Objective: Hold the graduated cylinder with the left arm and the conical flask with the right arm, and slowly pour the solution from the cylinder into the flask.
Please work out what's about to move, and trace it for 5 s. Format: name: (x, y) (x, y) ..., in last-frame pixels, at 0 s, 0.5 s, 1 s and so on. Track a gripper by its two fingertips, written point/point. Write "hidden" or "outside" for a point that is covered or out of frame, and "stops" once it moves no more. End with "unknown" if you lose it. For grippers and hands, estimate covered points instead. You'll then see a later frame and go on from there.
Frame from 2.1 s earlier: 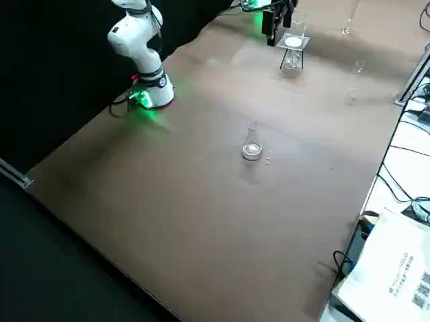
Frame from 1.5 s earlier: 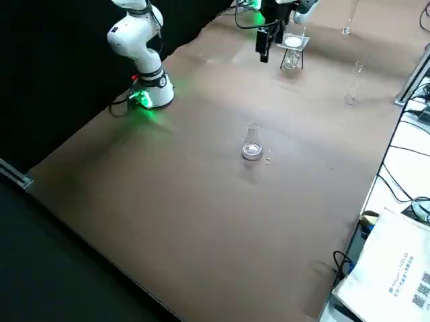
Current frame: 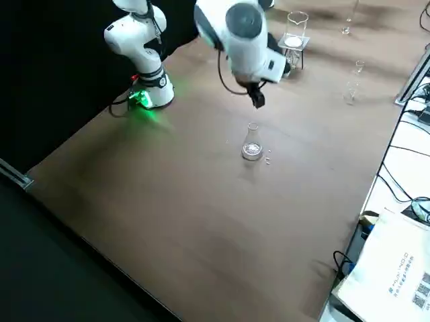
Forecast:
glass graduated cylinder: (351, 15) (351, 15) (351, 15) (351, 15) (351, 15) (351, 15) (351, 15) (351, 14) (351, 14) (357, 8) (360, 4)
robot's left gripper: outside outside/(367, 0) outside/(366, 1) (350, 2)/(364, 7) (349, 6)/(364, 11) (350, 8)/(359, 12) (351, 9)/(358, 12) (352, 10)/(357, 12) (352, 10)/(357, 12) (355, 6)/(361, 8) outside
robot's right gripper: (256, 104)/(244, 82) (252, 121)/(233, 103) (254, 126)/(234, 114) (254, 131)/(237, 121) (255, 133)/(238, 124) (259, 128)/(243, 121) (260, 129)/(244, 122) (260, 130)/(244, 124) (260, 131)/(246, 125) stops

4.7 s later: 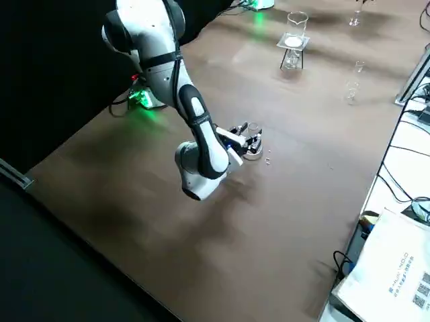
glass conical flask: (252, 144) (252, 144) (252, 144) (252, 145) (253, 145) (254, 145) (257, 141) (261, 134) (263, 120) (264, 101) (265, 82)
glass graduated cylinder: (359, 5) (360, 4) (361, 2) (358, 1) (352, 1) (347, 1) (342, 0) (337, 0) (335, 0) stops
robot's left gripper: (359, 1)/(365, 3) outside outside (353, 1)/(359, 3) (342, 2)/(348, 5) (334, 4)/(339, 8) (327, 4)/(332, 8) (322, 6)/(326, 9) (318, 8)/(323, 11) stops
robot's right gripper: (261, 131)/(248, 125) (260, 130)/(248, 125) (260, 129)/(249, 125) (260, 129)/(249, 124) (259, 128)/(251, 124) (260, 128)/(252, 125) (263, 127)/(255, 123) (267, 119)/(258, 117) (272, 99)/(261, 99) (273, 85)/(262, 83) (277, 64)/(266, 61)

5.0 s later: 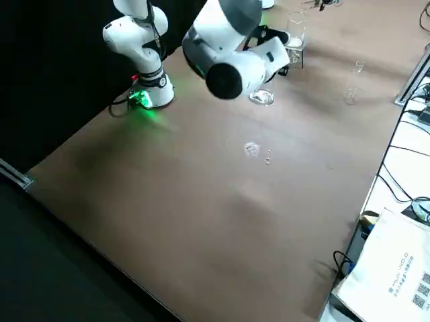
glass conical flask: (265, 82) (273, 68) (280, 56) (283, 52) (285, 48) (285, 43) (285, 37) (287, 31) (290, 26) (291, 21) (291, 17)
robot's left gripper: (317, 9)/(322, 12) (318, 9)/(322, 12) (318, 9)/(323, 12) (319, 9)/(324, 12) (320, 9)/(325, 11) (321, 8)/(325, 11) (322, 8)/(327, 10) (321, 7)/(325, 10) (320, 7)/(324, 10) (321, 7)/(325, 10) (324, 2)/(329, 4)
robot's right gripper: (277, 64)/(266, 61) (287, 48)/(276, 45) (294, 37)/(283, 33) (300, 30)/(289, 26) (296, 29)/(285, 26) (295, 26)/(284, 22) (297, 20)/(286, 16) (297, 13)/(286, 10) (301, 6)/(291, 2) (303, 3)/outside (304, 1)/outside

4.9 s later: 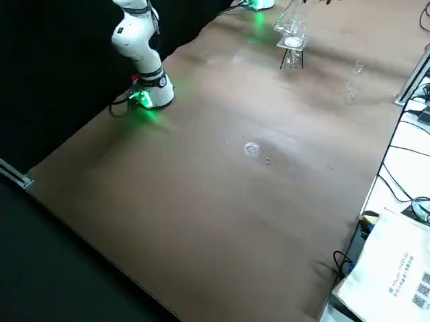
glass conical flask: (291, 17) (292, 15) (292, 13) (291, 13) (291, 16) (291, 19) (292, 21) (294, 24) (295, 26) stops
glass graduated cylinder: hidden (337, 0) (342, 0) (348, 2) (351, 7) (354, 12) stops
robot's left gripper: (323, 3)/(328, 6) outside outside outside (353, 6)/(358, 8) (353, 10)/(359, 12) (355, 9)/(361, 10) (355, 10)/(360, 11) (352, 8)/(364, 12) outside/(371, 4) outside
robot's right gripper: (304, 1)/outside outside outside outside (304, 2)/(295, 1) (302, 6)/(294, 5) (305, 9)/(297, 8) (305, 10)/(297, 10) (305, 13)/(297, 13) stops

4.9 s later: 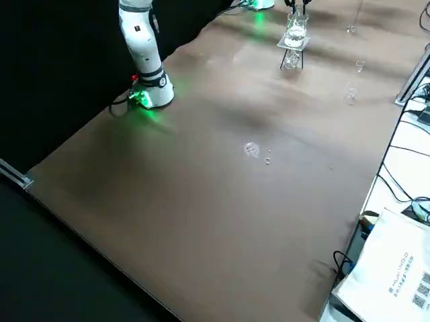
glass conical flask: (296, 29) (296, 30) (296, 30) (296, 28) (297, 26) (297, 24) (298, 22) (298, 21) (299, 19) stops

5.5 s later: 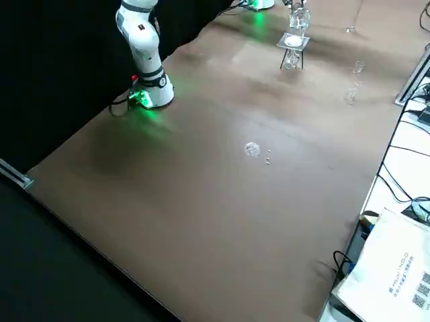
glass conical flask: (300, 16) (300, 16) (300, 16) (300, 16) (300, 16) (300, 15) (300, 16) (305, 26) (310, 37) (300, 65) (284, 100)
robot's right gripper: (303, 11)/(294, 13) (302, 11)/(293, 13) (303, 10)/(294, 13) (302, 11)/(294, 14) (306, 7)/(297, 10) (305, 8)/(296, 10) (307, 4)/(299, 6) outside (326, 13)/(316, 11) (317, 51)/(306, 48) (295, 94)/(286, 90)

